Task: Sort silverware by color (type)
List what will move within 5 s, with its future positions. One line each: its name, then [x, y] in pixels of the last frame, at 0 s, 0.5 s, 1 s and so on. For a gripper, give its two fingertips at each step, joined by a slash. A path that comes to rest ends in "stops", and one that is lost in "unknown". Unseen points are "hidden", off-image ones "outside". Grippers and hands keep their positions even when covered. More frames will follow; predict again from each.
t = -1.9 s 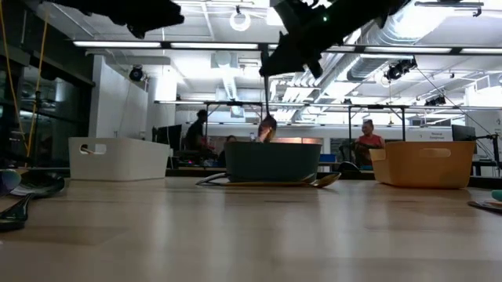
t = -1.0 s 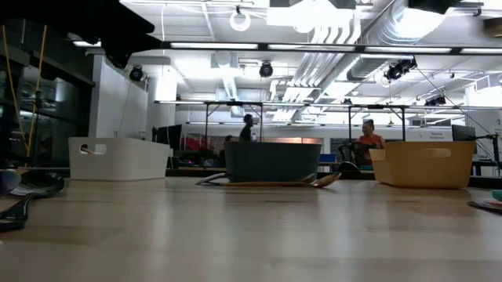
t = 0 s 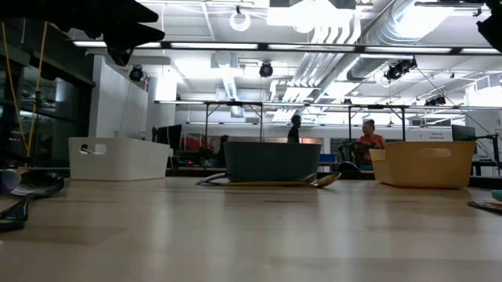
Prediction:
black spoon: [27, 199] [27, 199] [27, 199] [27, 199] [27, 199] [27, 199] [27, 199] [27, 199] [27, 199] [36, 191] [82, 152]
robot's left gripper: [164, 34]/[158, 19] [165, 33]/[158, 18] [164, 34]/[158, 20] [158, 44]/[149, 32] [157, 51]/[149, 41] [153, 57]/[144, 49] [141, 58]/[126, 51] [89, 117]/[53, 119] [56, 195]/[5, 203] [50, 208]/[36, 210] [97, 178]/[96, 178]
robot's right gripper: outside outside [369, 26]/[372, 51] [240, 120]/[246, 121] [227, 71]/[232, 78] [228, 62]/[230, 70] [229, 53]/[231, 59] [239, 40]/[239, 48] [240, 43]/[240, 52] stops

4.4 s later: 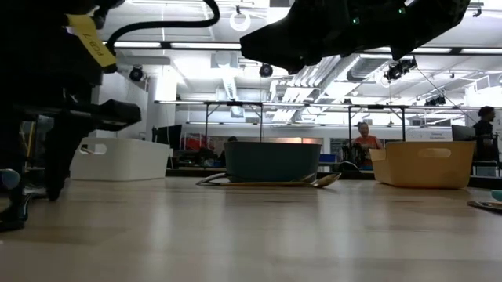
black spoon: [27, 199] [73, 160] [120, 120] [162, 85] [181, 70] [185, 73] [189, 77] [233, 89] [266, 123] [271, 146] hidden
robot's left gripper: [51, 208]/[21, 212] [83, 193]/[82, 193] [133, 111]/[133, 111] [167, 87]/[167, 87] [183, 72]/[183, 72] [189, 76]/[190, 76] [192, 78]/[192, 78] [235, 84]/[235, 84] [268, 134]/[268, 134] [259, 150]/[259, 151] [251, 129]/[249, 135]
robot's right gripper: [240, 44]/[240, 52] [240, 44]/[240, 52] [246, 28]/[245, 39] [247, 43]/[248, 56] [247, 44]/[248, 57] [248, 50]/[250, 62] [247, 47]/[249, 59] [244, 38]/[247, 49] [244, 35]/[246, 46] stops

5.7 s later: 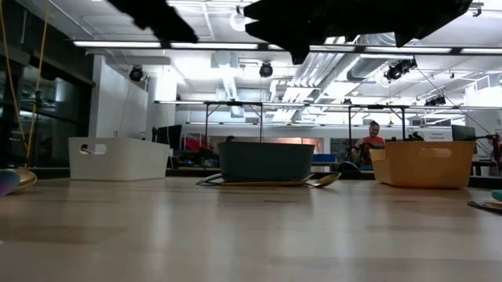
gold spoon: [16, 181] [16, 181] [16, 181] [16, 181] hidden [197, 69] [197, 70] [196, 71] [182, 78] [157, 93] [131, 125]
iridescent rainbow spoon: [6, 183] [6, 183] [6, 183] [14, 189] [25, 199] stops
robot's left gripper: [198, 42]/[195, 37] [100, 99]/[80, 92] outside [10, 201]/outside [21, 199]/[19, 200] [154, 117]/[153, 117] [197, 81]/[197, 81] [198, 82]/[198, 82] [194, 75]/[195, 75] [150, 101]/[150, 101] [128, 130]/[128, 130]
robot's right gripper: [244, 13]/[244, 28] [245, 8]/[244, 23] [245, 11]/[244, 25] [245, 13]/[244, 27] [245, 13]/[244, 27] [246, 15]/[245, 29] [248, 30]/[247, 42] [247, 36]/[248, 47] stops

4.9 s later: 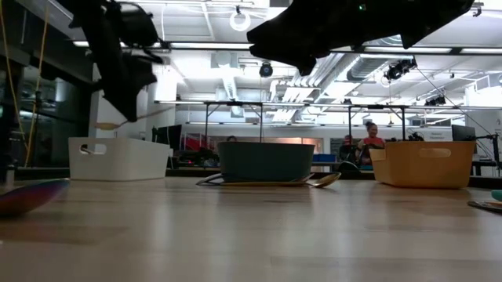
gold spoon: [133, 119] [122, 146] hidden hidden hidden hidden hidden hidden hidden hidden hidden
iridescent rainbow spoon: [25, 199] [25, 199] [25, 199] [25, 199] [25, 199] [25, 199] [25, 199] [38, 198] [94, 169] [161, 131] [214, 102]
robot's left gripper: [133, 121]/[133, 121] [120, 149]/[120, 149] [119, 142]/[124, 143] [167, 61]/[170, 54] [147, 39]/[138, 25] [48, 42]/[6, 22] outside outside [118, 163]/[118, 163] [184, 107]/[184, 107] [216, 104]/[216, 104]
robot's right gripper: [247, 38]/[248, 50] [248, 40]/[249, 52] [248, 40]/[249, 52] [248, 40]/[249, 52] [248, 41]/[249, 52] [248, 42]/[249, 53] [248, 42]/[249, 53] [248, 42]/[249, 53] [249, 42]/[249, 53] [249, 58]/[257, 71] [220, 55]/[233, 64]

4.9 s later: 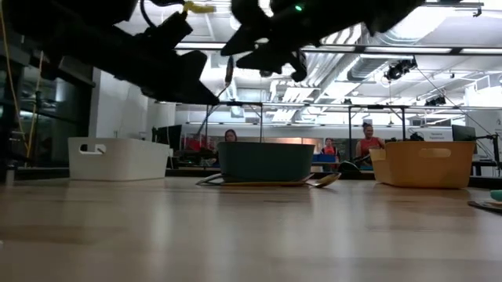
iridescent rainbow spoon: [214, 102] [213, 102] [230, 96] hidden hidden hidden hidden hidden hidden hidden hidden
robot's left gripper: [217, 103]/[217, 103] [219, 95]/[219, 95] [214, 102]/[217, 103] [196, 54]/[196, 49] [184, 18]/[179, 10] [184, 18]/[179, 11] [184, 18]/[179, 11] [182, 10]/[177, 3] [178, 30]/[172, 23] [178, 29]/[172, 21] [166, 17]/[156, 5]
robot's right gripper: [222, 53]/[234, 63] [223, 65]/[236, 72] [240, 65]/[241, 65] [338, 20]/[338, 21] outside outside outside [395, 32]/[401, 44] [322, 156]/[331, 157] [325, 172]/[335, 173] [325, 173]/[335, 175]

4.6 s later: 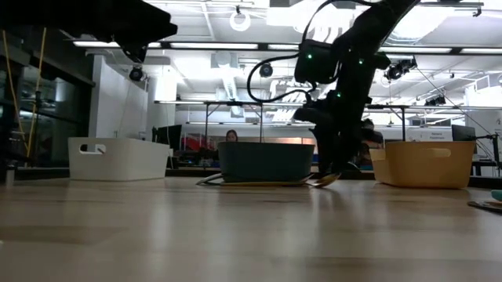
gold spoon: [281, 183] [284, 181] [287, 179] [282, 163] [266, 124] [261, 117] [265, 110] [257, 118] [215, 116] [172, 114] [129, 112]
robot's left gripper: [177, 28]/[171, 19] [166, 15]/[156, 3] [165, 8]/outside [155, 14]/[145, 2] [195, 56]/[184, 40] [252, 137]/[247, 126] [275, 141]/[274, 140] [259, 147]/[259, 146] [240, 139]/[240, 139] [195, 83]/[195, 83] [142, 127]/[142, 127]
robot's right gripper: [322, 171]/[333, 173] [326, 178]/[336, 179] [326, 188]/[328, 188] [360, 153]/[360, 153] [332, 131]/[332, 131] [321, 126]/[321, 126] [323, 119]/[324, 120] [351, 94]/[357, 96] [378, 103]/[385, 103] [341, 123]/[349, 129] [338, 129]/[346, 135]

